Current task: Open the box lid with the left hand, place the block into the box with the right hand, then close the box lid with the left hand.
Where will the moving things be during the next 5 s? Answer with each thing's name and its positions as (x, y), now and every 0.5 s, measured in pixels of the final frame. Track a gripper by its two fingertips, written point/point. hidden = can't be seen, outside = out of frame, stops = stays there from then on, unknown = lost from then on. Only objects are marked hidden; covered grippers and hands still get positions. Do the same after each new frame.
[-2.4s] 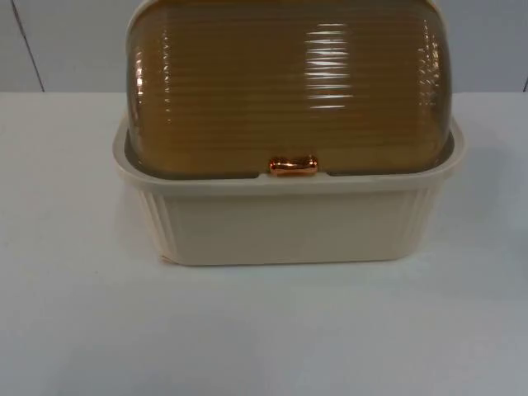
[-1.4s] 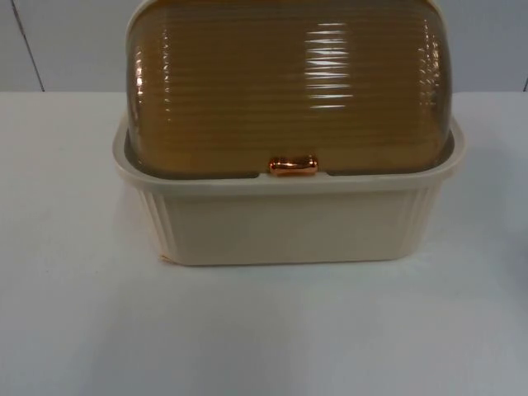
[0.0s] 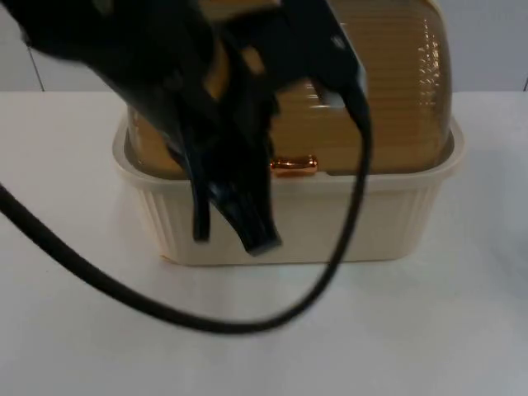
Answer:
translucent amber lid with copper handle: (289, 86) (289, 84) (289, 85) (289, 84) (288, 79) (287, 69) (287, 50) (287, 37) (287, 29) (287, 25) (287, 25)
cream plastic box: (290, 157) (290, 155) (290, 156) (290, 155) (289, 150) (289, 144) (291, 147) stops
left gripper: (231, 157)/(260, 151) (257, 171)/(282, 165) (273, 181)/(296, 176) (276, 174)/(299, 169) (277, 161)/(300, 156) (276, 138)/(299, 133) (273, 97)/(296, 92) (261, 58)/(285, 53) (242, 28)/(267, 22) (211, 10)/(237, 3) outside

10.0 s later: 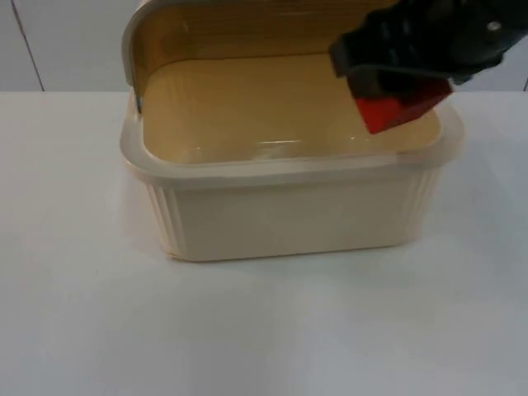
right gripper: (361, 89)/(406, 96) (335, 82)/(374, 94) (309, 75)/(342, 91) (282, 68)/(310, 89) (365, 70)/(416, 56) outside outside outside outside outside outside

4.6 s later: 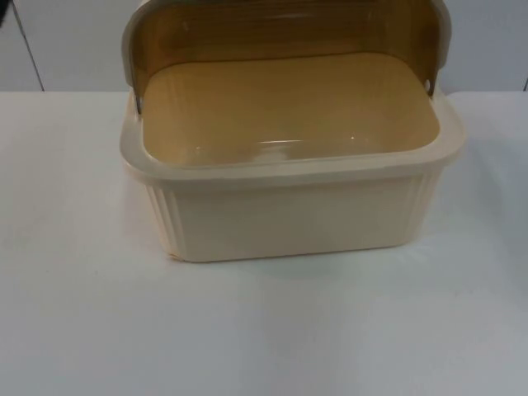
translucent amber lid with copper handle: (286, 29) (286, 29) (286, 29) (286, 29) (286, 29) (286, 29) (287, 22) (289, 27) (290, 68) (290, 77) (290, 79)
left gripper: outside outside outside outside outside outside outside (269, 4)/(290, 7) (287, 93)/(309, 95) (294, 104)/(317, 108) (330, 51)/(353, 68)

